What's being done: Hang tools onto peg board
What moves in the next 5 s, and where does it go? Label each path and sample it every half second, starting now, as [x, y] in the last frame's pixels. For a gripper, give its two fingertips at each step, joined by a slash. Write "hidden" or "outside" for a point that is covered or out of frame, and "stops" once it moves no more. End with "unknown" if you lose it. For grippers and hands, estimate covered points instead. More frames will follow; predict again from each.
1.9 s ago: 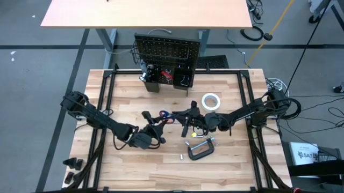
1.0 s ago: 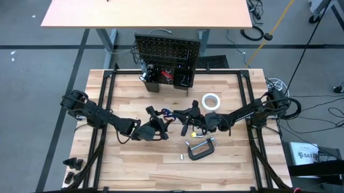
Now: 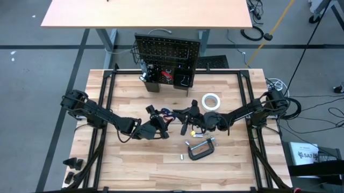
blue and red scissors: [170, 115] [171, 115] [171, 115] [171, 115] [169, 114] [170, 114] [168, 115] [160, 119] stops
robot's left gripper: [168, 109]/[173, 117] [169, 111]/[172, 116] [170, 110]/[173, 116] [169, 108]/[173, 115] [169, 108]/[172, 115] [169, 109]/[172, 116] [169, 109]/[171, 113] [167, 113]/[167, 114] [154, 123]/[155, 125] [154, 118]/[154, 124] [151, 116]/[152, 123]
robot's right gripper: [172, 114]/[172, 113] [172, 113]/[173, 113] [172, 113]/[173, 112] [172, 113]/[173, 112] [171, 113]/[173, 110] [171, 115]/[173, 109] [177, 114]/[179, 107] [182, 114]/[184, 108] [186, 115]/[188, 108] stops

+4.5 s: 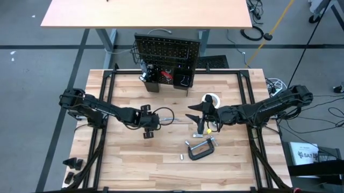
blue and red scissors: [160, 119] [160, 119] [159, 119] [159, 120] [160, 122] [164, 127] [171, 131] [173, 125] [174, 125] [174, 124] [175, 121]
robot's left gripper: [154, 118]/[154, 124] [151, 116]/[152, 123] [150, 119]/[151, 125] [151, 121]/[151, 126] [152, 122]/[152, 124] [157, 125]/[156, 128] [165, 126]/[164, 128] [167, 122]/[166, 124] [168, 122]/[167, 124] [164, 122]/[163, 128] [152, 123]/[153, 131]
robot's right gripper: [186, 114]/[188, 108] [186, 114]/[188, 108] [186, 114]/[188, 108] [186, 114]/[188, 108] [186, 114]/[188, 108] [191, 120]/[192, 114] [180, 133]/[180, 128] [176, 133]/[177, 128] [177, 130]/[177, 129] [181, 124]/[181, 124] [181, 124]/[181, 123]

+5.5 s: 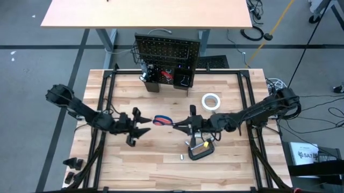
blue and red scissors: [168, 122] [167, 120] [165, 120] [164, 120] [162, 112] [147, 90] [145, 80] [145, 76] [147, 74] stops
robot's left gripper: [152, 121]/[151, 129] [165, 119]/[164, 127] [171, 115]/[171, 123] [172, 120]/[172, 121] [168, 112]/[168, 112] [153, 88]/[153, 88] [150, 79]/[151, 79] [151, 74]/[151, 74] [153, 73]/[153, 73] stops
robot's right gripper: [173, 126]/[173, 125] [173, 124]/[173, 123] [171, 125]/[171, 124] [171, 125]/[171, 123] [176, 121]/[178, 113] [186, 118]/[187, 110] stops

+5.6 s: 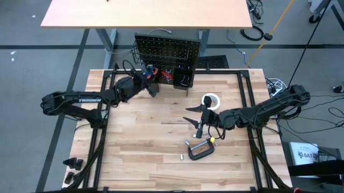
robot's left gripper: [156, 74]/[156, 74] [153, 71]/[157, 74] [146, 66]/[151, 70] [146, 80]/[150, 85] [160, 115]/[161, 122] [170, 121]/[170, 128] [171, 118]/[171, 125] stops
robot's right gripper: [184, 117]/[186, 109] [184, 116]/[186, 109] [184, 117]/[186, 109] [187, 118]/[189, 110] [191, 122]/[193, 114] [205, 127]/[207, 121] [203, 126]/[206, 120] [200, 114]/[203, 109] [200, 131]/[202, 126] [202, 145]/[201, 139] [200, 148]/[198, 142]

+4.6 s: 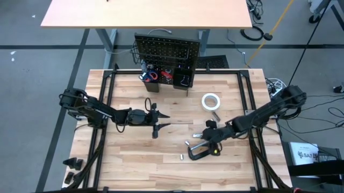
black C-clamp: [202, 149] [202, 149] [198, 148] [194, 146] [190, 133] [185, 113] [180, 92] [176, 61] [170, 37] [166, 41] [166, 43]
small silver socket: [187, 143] [187, 143] [184, 141] [181, 140] stops
robot's right gripper: [202, 146]/[201, 139] [200, 147]/[199, 141] [200, 145]/[200, 144] [196, 145]/[196, 144] [192, 138]/[192, 137] [187, 124]/[187, 123] [183, 91]/[184, 90] [186, 44]/[187, 43] [177, 34]/[178, 33] [170, 39]/[171, 38] [170, 43]/[170, 42]

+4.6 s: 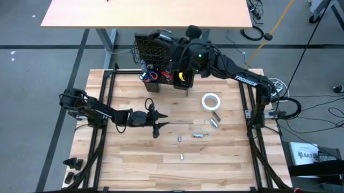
black C-clamp: [166, 41] [166, 43] [167, 45] [167, 48] [168, 47] [168, 47] [168, 47] [168, 47] [169, 47] stops
robot's right gripper: [171, 39]/[172, 38] [168, 44]/[169, 43] [167, 47]/[170, 41] [169, 46]/[173, 37] [171, 44]/[176, 35] [190, 60]/[194, 50] [197, 79]/[199, 75] [193, 71]/[193, 71] [194, 65]/[194, 65] [198, 60]/[198, 60] [201, 70]/[201, 70]

